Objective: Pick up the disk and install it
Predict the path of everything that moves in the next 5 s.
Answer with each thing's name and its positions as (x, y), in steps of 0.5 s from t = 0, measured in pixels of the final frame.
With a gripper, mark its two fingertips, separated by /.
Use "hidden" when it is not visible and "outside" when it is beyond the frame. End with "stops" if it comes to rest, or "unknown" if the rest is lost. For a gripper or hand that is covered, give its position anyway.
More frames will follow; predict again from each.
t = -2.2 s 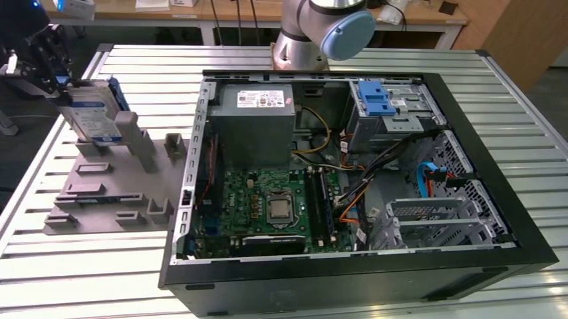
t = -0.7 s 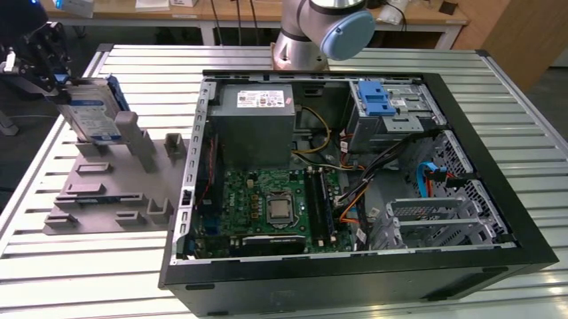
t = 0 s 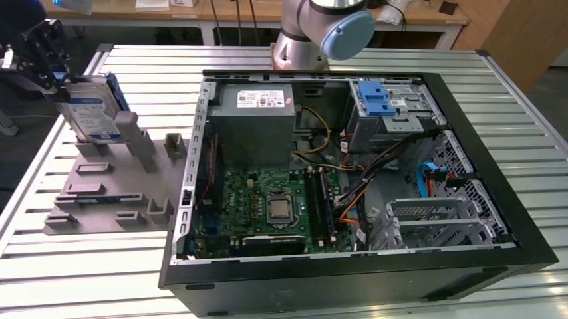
gripper: (71, 90)/(65, 100) (70, 88)/(64, 99) (70, 87)/(63, 98) (69, 86)/(62, 96) (68, 85)/(61, 95) (67, 83)/(60, 94) stops

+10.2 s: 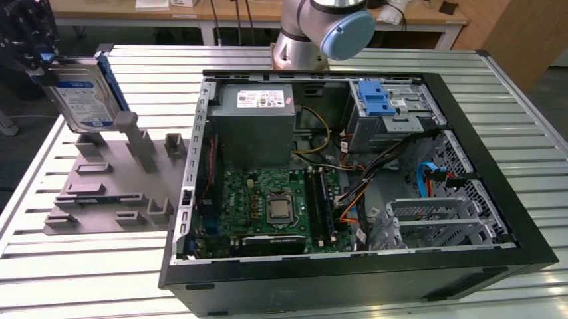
hard disk in blue caddy: (86, 95) (85, 93) (84, 92) (84, 91) (83, 90) (83, 89) (82, 87) (81, 86) stops
gripper: (61, 73)/(53, 84) (59, 72)/(52, 82) (58, 70)/(51, 80) (58, 69)/(50, 79) (57, 68)/(49, 78) (56, 66)/(48, 77) (55, 65)/(47, 75) (54, 64)/(46, 74) stops

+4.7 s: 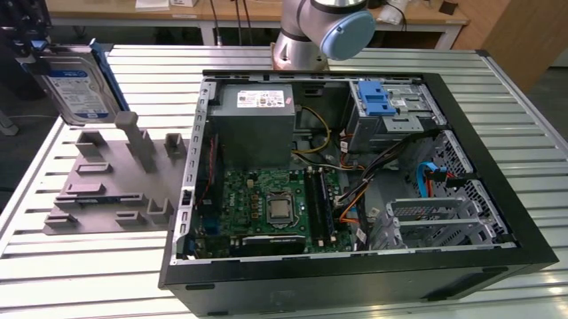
hard disk in blue caddy: (80, 84) (79, 82) (78, 81) (77, 79) (76, 77) (76, 76) (75, 75) (74, 74) stops
gripper: (53, 62)/(45, 72) (52, 60)/(44, 71) (51, 58)/(43, 69) (49, 56)/(41, 67) (48, 54)/(40, 65) (47, 52)/(39, 63) (46, 51)/(37, 61) (45, 49)/(36, 60) (44, 48)/(35, 58) stops

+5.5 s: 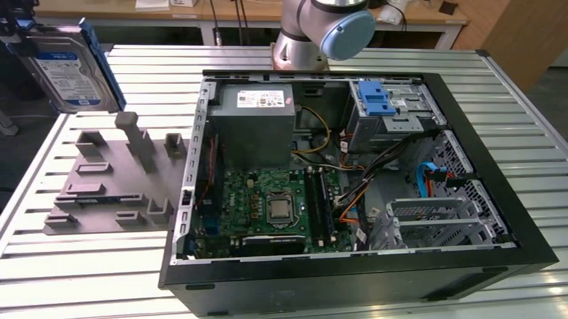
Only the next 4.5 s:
hard disk in blue caddy: (71, 68) (70, 67) (70, 66) (69, 65) (68, 64) (67, 63) (66, 61) (66, 60) stops
gripper: (41, 44)/(33, 54) (41, 43)/(32, 53) (40, 41)/(31, 52) (39, 40)/(30, 50) (38, 39)/(29, 49) (37, 37)/(28, 48) (36, 36)/(27, 46) (34, 33)/(25, 43) (33, 31)/(23, 41) (32, 29)/(22, 39)

